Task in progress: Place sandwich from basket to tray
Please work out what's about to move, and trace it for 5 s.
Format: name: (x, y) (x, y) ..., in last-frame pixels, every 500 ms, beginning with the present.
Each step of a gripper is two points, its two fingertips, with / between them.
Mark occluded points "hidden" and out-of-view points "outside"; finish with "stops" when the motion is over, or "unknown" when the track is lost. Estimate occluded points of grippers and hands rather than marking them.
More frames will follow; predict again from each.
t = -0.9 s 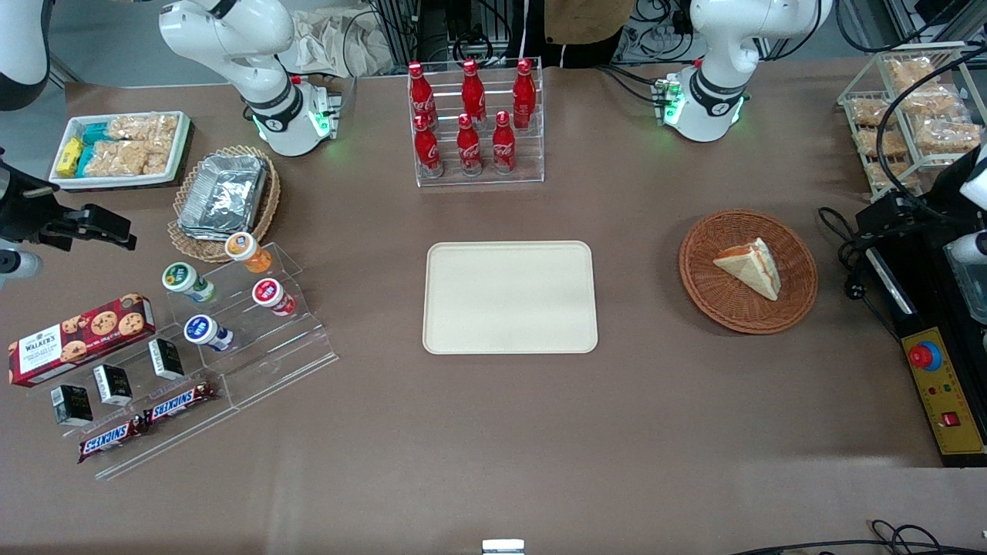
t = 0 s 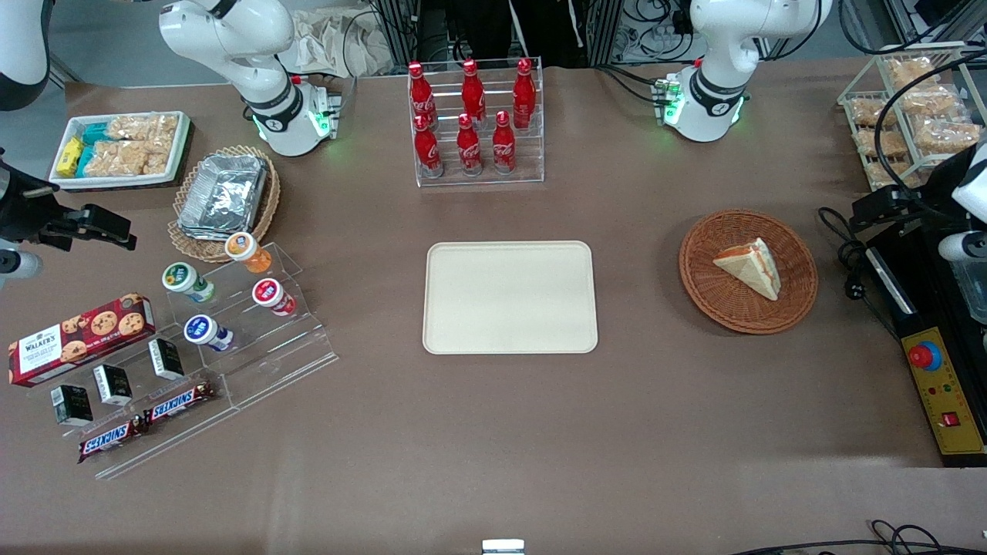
wrapped triangular sandwich: (751, 267) (751, 267) (751, 267) (751, 267) (751, 267) (751, 267) (751, 267) (747, 272) (758, 267) (786, 242) (768, 233)
gripper: (853, 227)/(917, 226) (840, 225)/(901, 222) (806, 236)/(855, 226) (785, 240)/(823, 221) (768, 262)/(793, 237) (750, 275)/(767, 247) (740, 282)/(754, 253) (736, 280)/(743, 264) (748, 271)/(754, 260) (777, 238)/(787, 228) (772, 224)/(786, 216)

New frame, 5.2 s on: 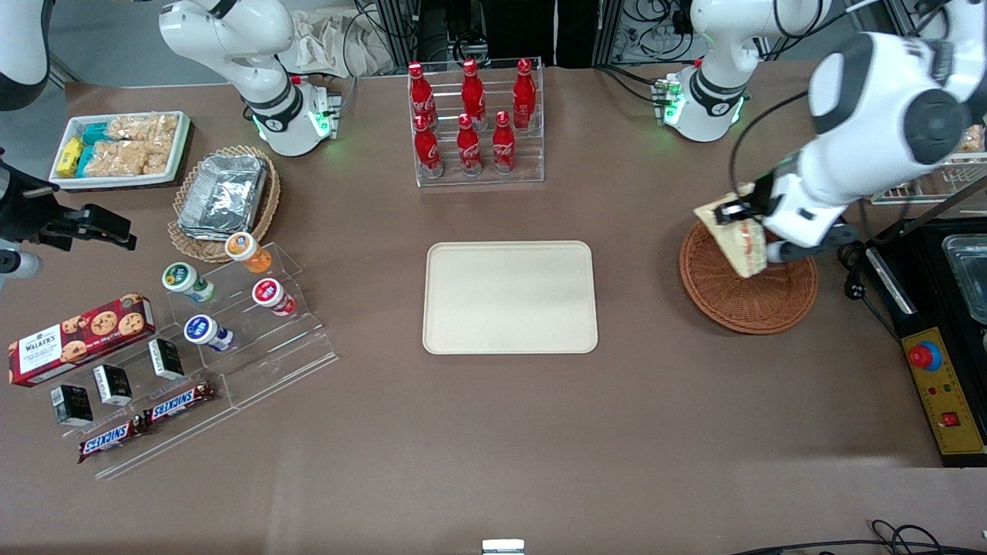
wrapped triangular sandwich: (736, 236) (656, 254) (607, 278) (587, 289) (578, 290) stops
gripper: (722, 221)/(739, 216) (642, 232)/(661, 231) (590, 258)/(607, 257) (576, 271)/(592, 271) (569, 276)/(585, 276) (560, 278)/(595, 280) (574, 274)/(617, 276) (638, 264)/(686, 269) (718, 256)/(771, 264) (796, 250)/(855, 258) (850, 238)/(915, 248)

